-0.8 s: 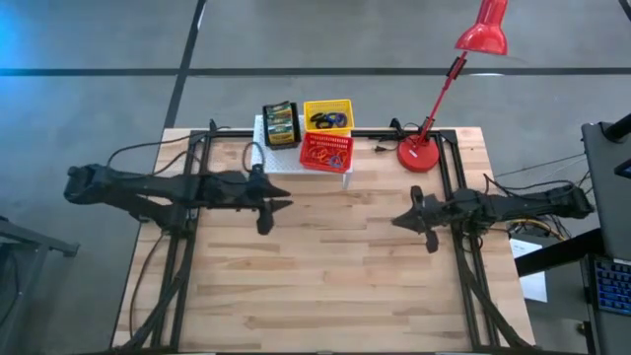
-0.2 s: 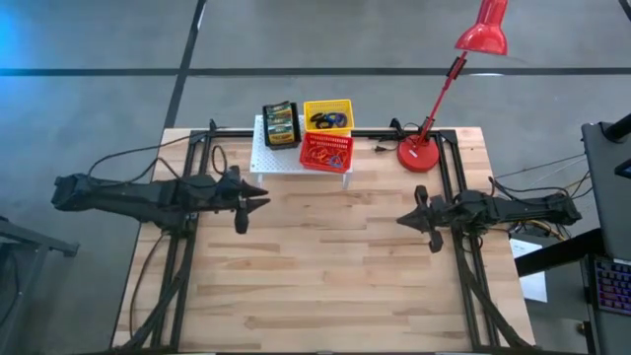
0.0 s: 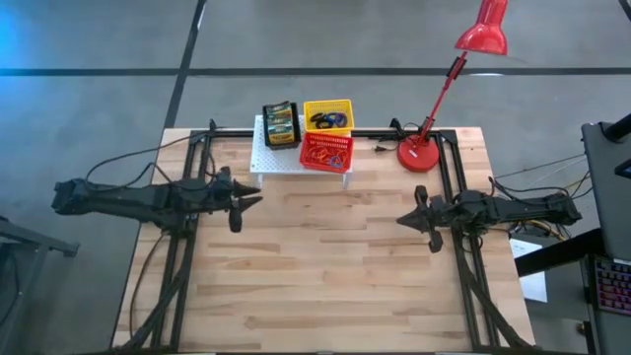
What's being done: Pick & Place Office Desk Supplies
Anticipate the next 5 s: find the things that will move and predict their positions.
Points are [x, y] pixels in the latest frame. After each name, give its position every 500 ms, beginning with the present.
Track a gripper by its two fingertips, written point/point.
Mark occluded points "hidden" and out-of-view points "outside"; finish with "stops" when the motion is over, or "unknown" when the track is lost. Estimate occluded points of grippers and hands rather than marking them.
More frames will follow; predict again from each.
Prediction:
robot's left gripper: [261, 191]/[263, 198] [254, 195]/[257, 202] [251, 202]/[253, 209] [249, 214]/[249, 214] [250, 207]/[250, 207] stops

